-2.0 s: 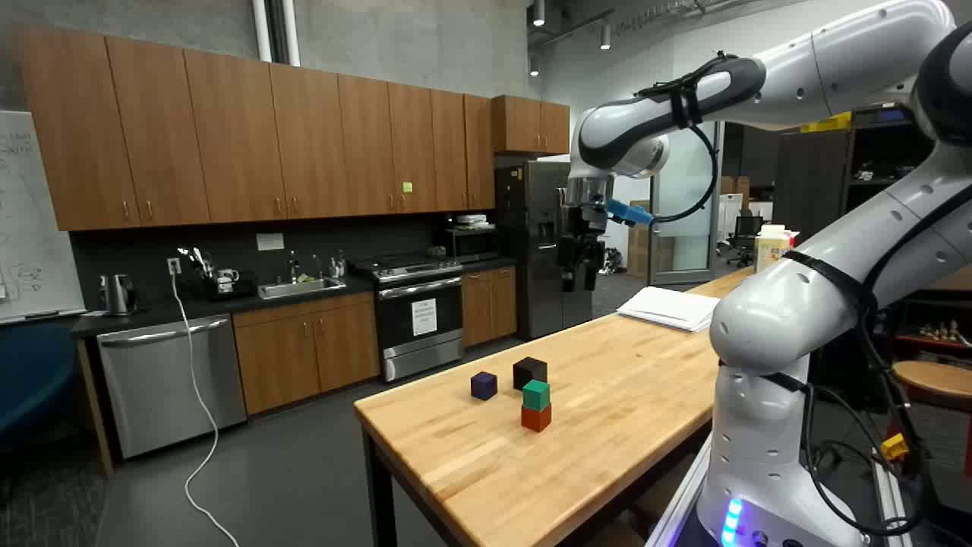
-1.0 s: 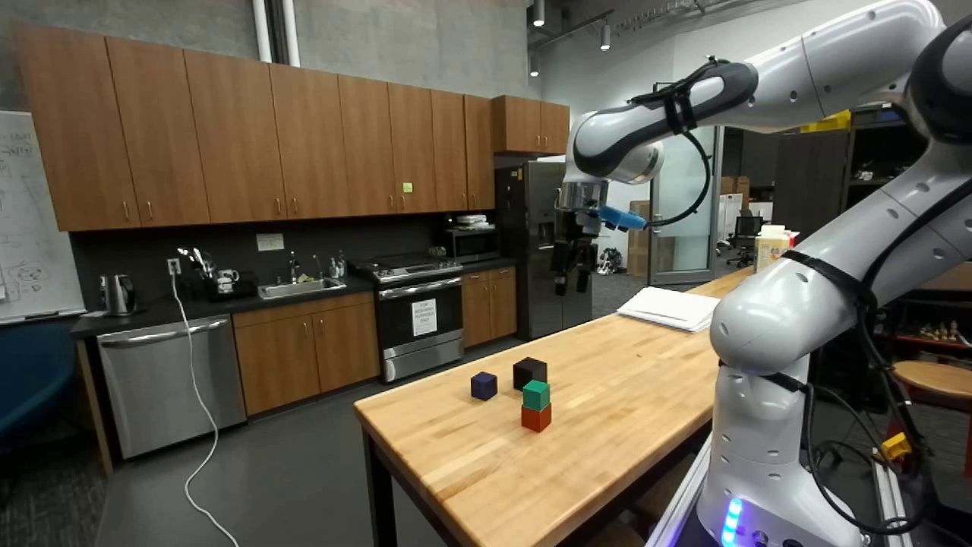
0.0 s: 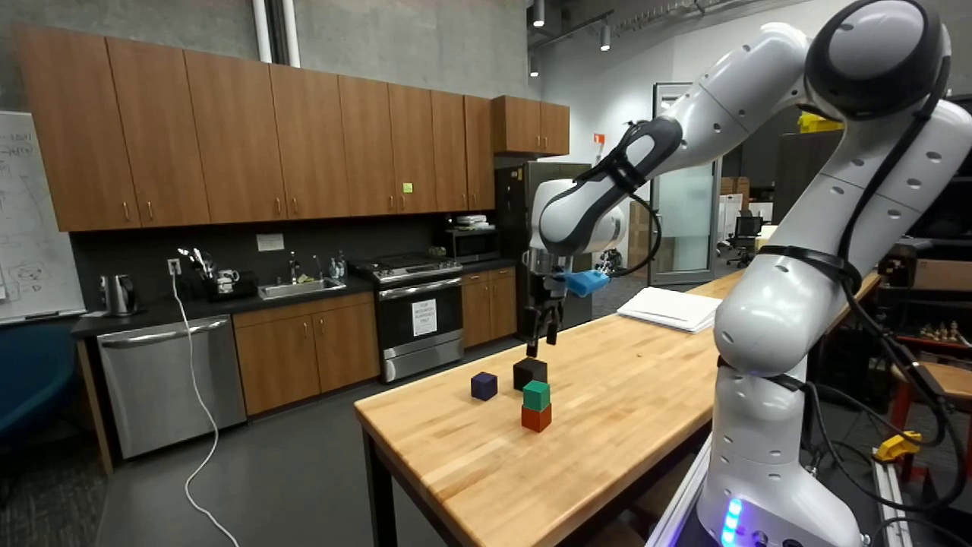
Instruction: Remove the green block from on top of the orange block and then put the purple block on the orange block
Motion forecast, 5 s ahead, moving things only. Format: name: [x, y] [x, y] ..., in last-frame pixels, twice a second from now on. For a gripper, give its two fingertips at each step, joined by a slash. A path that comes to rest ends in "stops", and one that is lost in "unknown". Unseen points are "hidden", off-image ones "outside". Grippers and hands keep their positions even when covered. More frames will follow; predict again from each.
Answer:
green block: [536, 395] [536, 395] [536, 395] [536, 395] [538, 394] [549, 388] [558, 378] [562, 374] [559, 378] [554, 383] [552, 391]
gripper: [550, 345]/[532, 356] [549, 363]/[533, 378] [548, 375]/[531, 392] [545, 383]/[528, 399] [539, 389]/[530, 398] [550, 384]/[540, 392] [562, 376]/[550, 381] [567, 372]/[553, 376] [565, 376]/[552, 380] [559, 380]/[546, 385] [556, 387]/[543, 392]

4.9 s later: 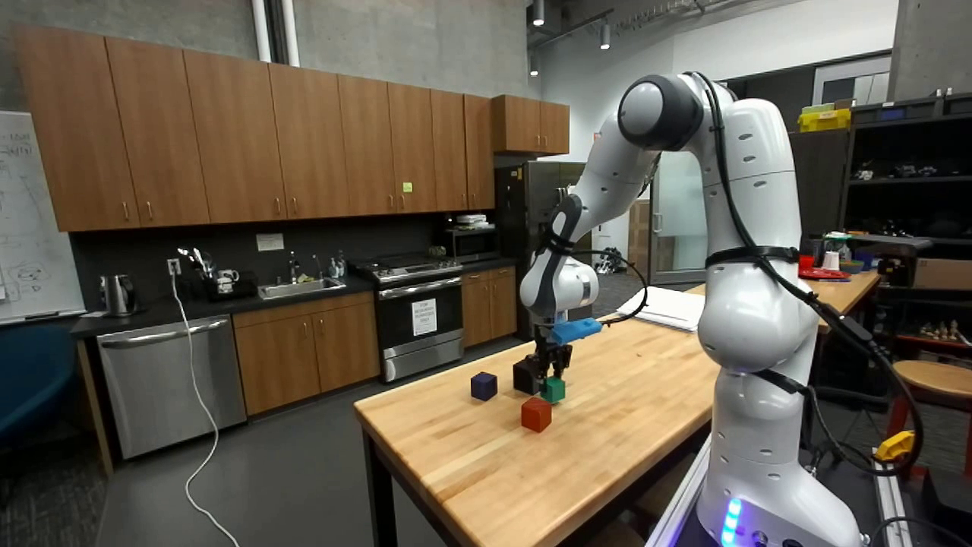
dark purple block: [483, 386] [483, 386] [483, 386] [483, 386] [483, 386] [483, 386] [483, 386] [483, 386] [482, 386] [486, 381] [498, 369]
gripper: [557, 386]/[544, 392] [554, 378]/[535, 386] [545, 365]/[522, 376] [521, 358]/[500, 371] [507, 349]/[487, 361] [493, 350]/[474, 362] [489, 360]/[470, 372] [495, 374]/[476, 386] [493, 382]/[480, 391] [494, 377]/[483, 385] [507, 364]/[496, 371]

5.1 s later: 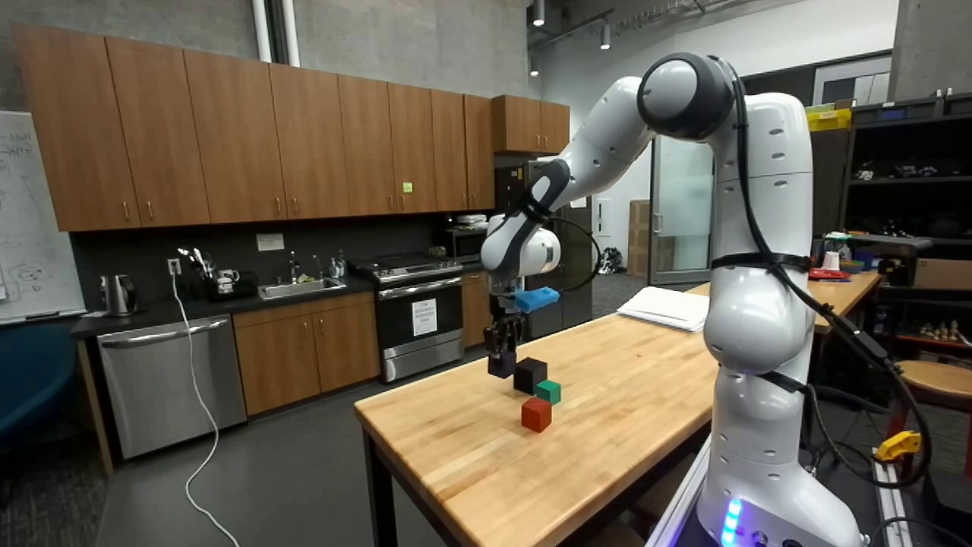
dark purple block: [501, 365] [522, 368] [541, 380] [546, 387] [547, 387] [541, 390] stops
gripper: [511, 361]/[499, 367] [531, 365]/[520, 372] [548, 376]/[538, 384] [555, 382]/[545, 391] [555, 382]/[544, 391] [551, 385]/[539, 394] stops

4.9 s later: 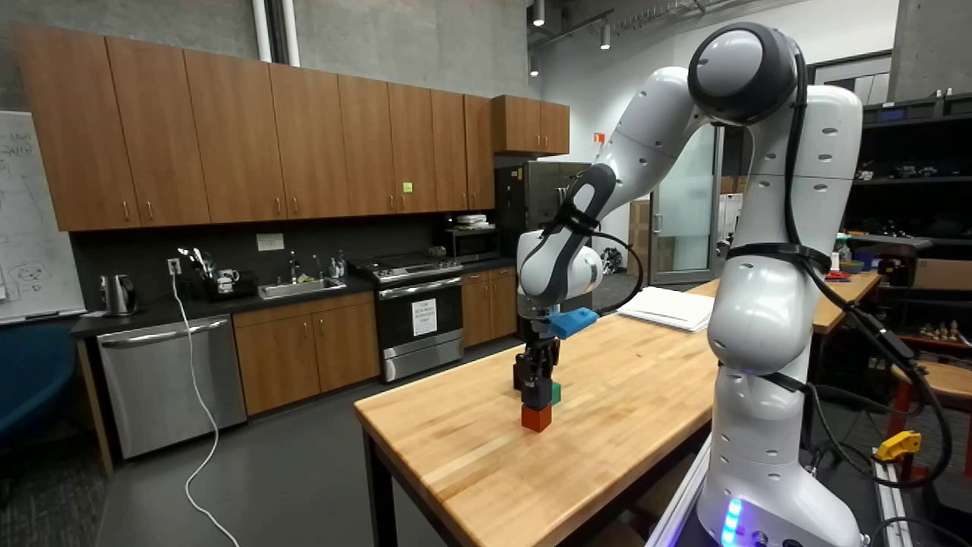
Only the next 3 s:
gripper: [546, 388]/[533, 396] [546, 388]/[534, 397] [547, 390]/[535, 399] [546, 389]/[535, 398] [550, 382]/[531, 397] [546, 365]/[525, 378] [561, 344]/[540, 352]

